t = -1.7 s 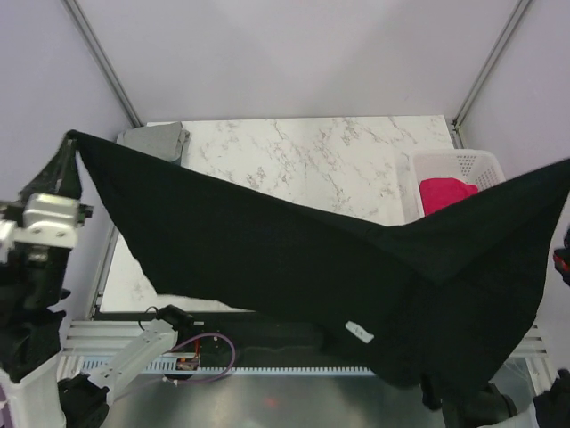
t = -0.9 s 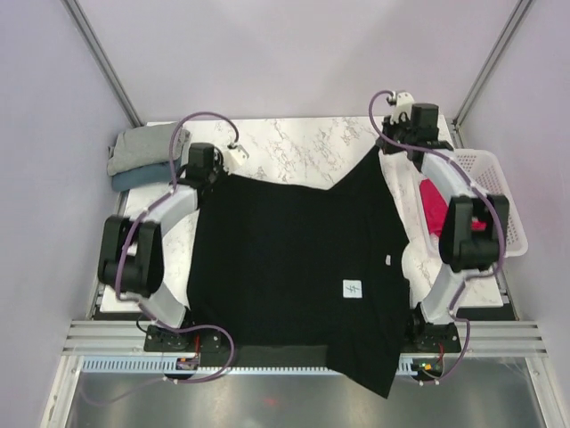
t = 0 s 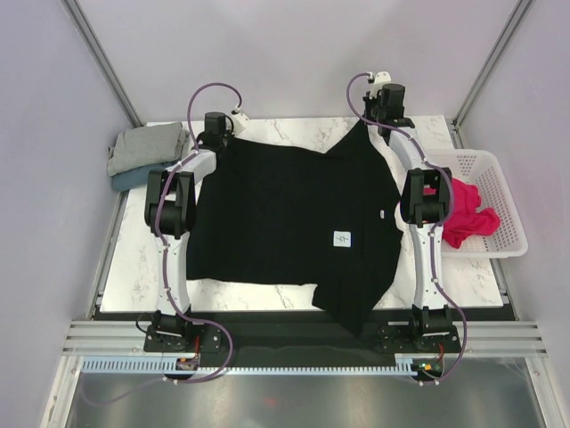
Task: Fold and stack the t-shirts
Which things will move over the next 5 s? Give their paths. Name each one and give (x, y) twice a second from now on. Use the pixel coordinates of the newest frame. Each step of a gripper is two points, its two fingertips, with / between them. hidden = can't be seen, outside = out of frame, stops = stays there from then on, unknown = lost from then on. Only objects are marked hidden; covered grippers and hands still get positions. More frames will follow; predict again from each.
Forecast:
black t-shirt: (301, 219) (300, 214) (299, 215) (300, 221) (301, 228) (300, 232) stops
robot's left gripper: (213, 137)/(213, 137) (210, 144)/(210, 144) (210, 146)/(210, 146) (207, 167)/(207, 167) (189, 169)/(189, 169) (194, 185)/(194, 185) (195, 195)/(195, 195) (189, 195)/(201, 205) (199, 188)/(212, 197) (224, 221)/(233, 230) (224, 227)/(233, 234)
robot's right gripper: (366, 111)/(366, 111) (371, 114)/(371, 114) (373, 116)/(373, 116) (378, 129)/(378, 129) (384, 143)/(384, 143) (388, 164)/(388, 164) (385, 182)/(385, 182) (378, 190)/(391, 189) (353, 191)/(363, 186) (333, 215)/(340, 210) (339, 217)/(345, 213)

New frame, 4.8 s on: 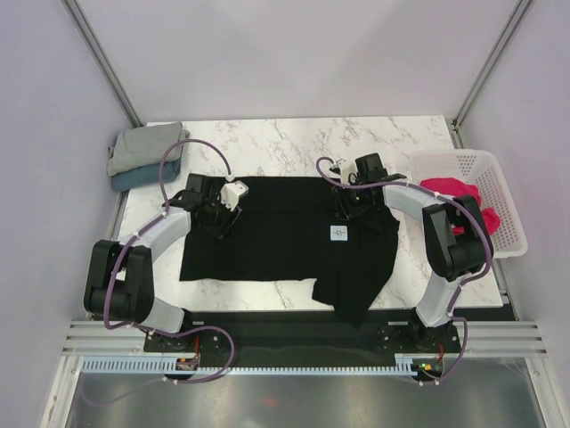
robot's right gripper: (337, 217)/(344, 212) (339, 214)/(346, 209) (338, 226)/(345, 221) (343, 228)/(349, 224) (347, 223)/(354, 219) (348, 210)/(355, 205) (345, 210)/(352, 206) (341, 214)/(348, 210) (342, 216)/(349, 212) (343, 215)/(348, 211) (345, 211)/(345, 211)

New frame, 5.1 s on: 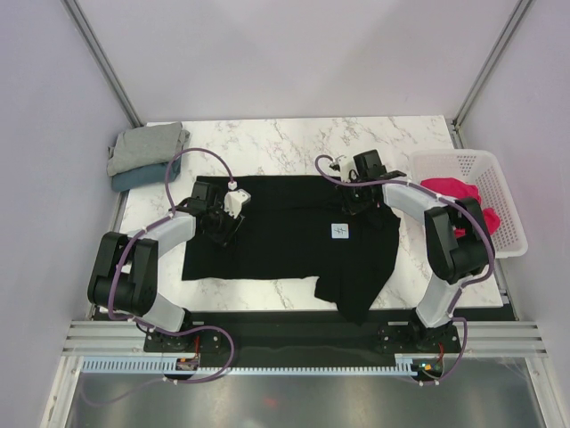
black t-shirt: (301, 232) (301, 233) (301, 233) (301, 233) (302, 224) (306, 204) stops
robot's left gripper: (228, 234)/(237, 241) (228, 234)/(237, 241) (227, 233)/(236, 240) (225, 196)/(234, 203) (218, 187)/(228, 191) (221, 167)/(231, 170) (219, 168)/(229, 171) (226, 193)/(235, 195) (227, 199)/(237, 201) stops
robot's right gripper: (344, 210)/(344, 210) (337, 218)/(337, 218) (328, 228)/(333, 223) (342, 195)/(348, 192) (346, 192)/(353, 192) (350, 170)/(358, 170) (371, 168)/(380, 168) (373, 188)/(382, 188) (376, 196)/(386, 196) (381, 200)/(382, 200) (387, 193)/(387, 193)

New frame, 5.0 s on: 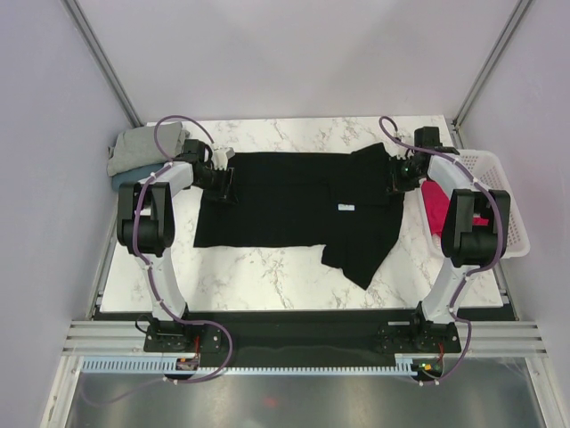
robot's left gripper: (231, 202)/(239, 203) (231, 202)/(240, 203) (230, 183)/(239, 185) (228, 170)/(238, 171) (219, 162)/(231, 164) (219, 156)/(231, 158) (220, 153)/(231, 155) (224, 123)/(238, 129) (215, 210)/(227, 217) stops
robot's right gripper: (387, 193)/(387, 193) (387, 202)/(392, 202) (378, 182)/(387, 182) (371, 177)/(380, 177) (364, 165)/(373, 165) (364, 165)/(373, 164) (365, 165)/(374, 164) (374, 171)/(384, 166) (376, 239)/(382, 229) (365, 264)/(368, 254) (365, 275)/(367, 263)

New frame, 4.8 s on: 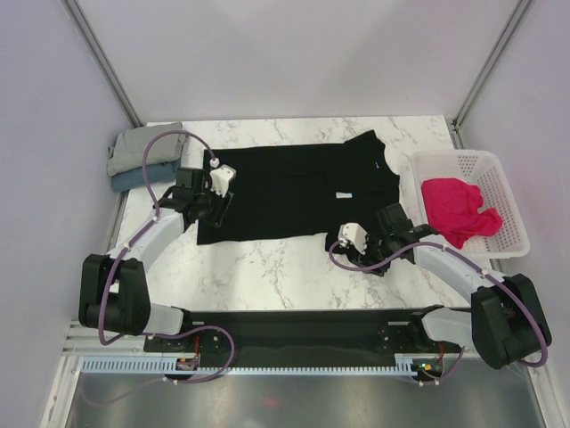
black t-shirt: (305, 193) (305, 193) (305, 193) (305, 193) (305, 193) (305, 193) (303, 190) (298, 183) (300, 178) (300, 173) (300, 170)
robot's left gripper: (214, 209)/(226, 216) (212, 209)/(224, 216) (202, 224)/(215, 231) (193, 238)/(205, 244) (195, 242)/(204, 246) (200, 243)/(200, 243) (192, 231)/(192, 231) (190, 215)/(190, 215) (199, 183)/(199, 183) (204, 156)/(204, 156) (199, 166)/(212, 172)
robot's right gripper: (362, 271)/(365, 260) (366, 274)/(368, 264) (364, 266)/(364, 266) (366, 263)/(366, 263) (366, 263)/(366, 263) (366, 262)/(366, 262) (367, 242)/(367, 242) (371, 202)/(371, 202) (370, 164)/(370, 164) (357, 140)/(360, 137) (363, 146)/(375, 140)

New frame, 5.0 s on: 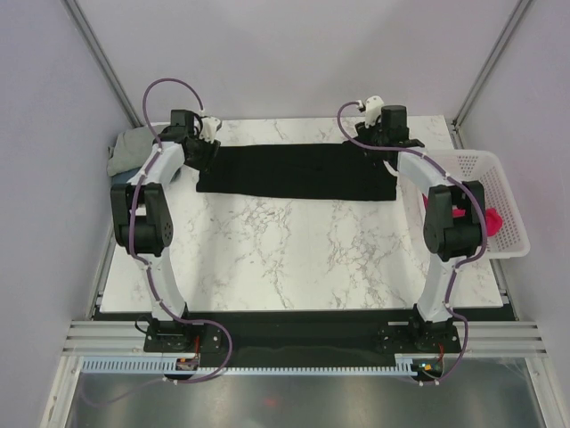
black t-shirt: (300, 170) (300, 170) (298, 175) (297, 184) (297, 186) (297, 186) (290, 185) (294, 201) (301, 208) (306, 207) (309, 206)
robot's left gripper: (200, 165)/(212, 170) (210, 166)/(222, 171) (212, 191)/(225, 197) (226, 233)/(240, 244) (225, 203)/(243, 220) (227, 208)/(242, 224) (234, 210)/(247, 228) (276, 234)/(283, 256) (301, 239)/(306, 260) (313, 233)/(318, 254) (317, 236)/(323, 257)
robot's right gripper: (362, 145)/(373, 139) (340, 167)/(350, 166) (337, 168)/(347, 168) (330, 158)/(339, 158) (340, 163)/(351, 163) (350, 188)/(362, 188) (343, 169)/(355, 169) (339, 162)/(350, 163) (332, 157)/(344, 157) stops

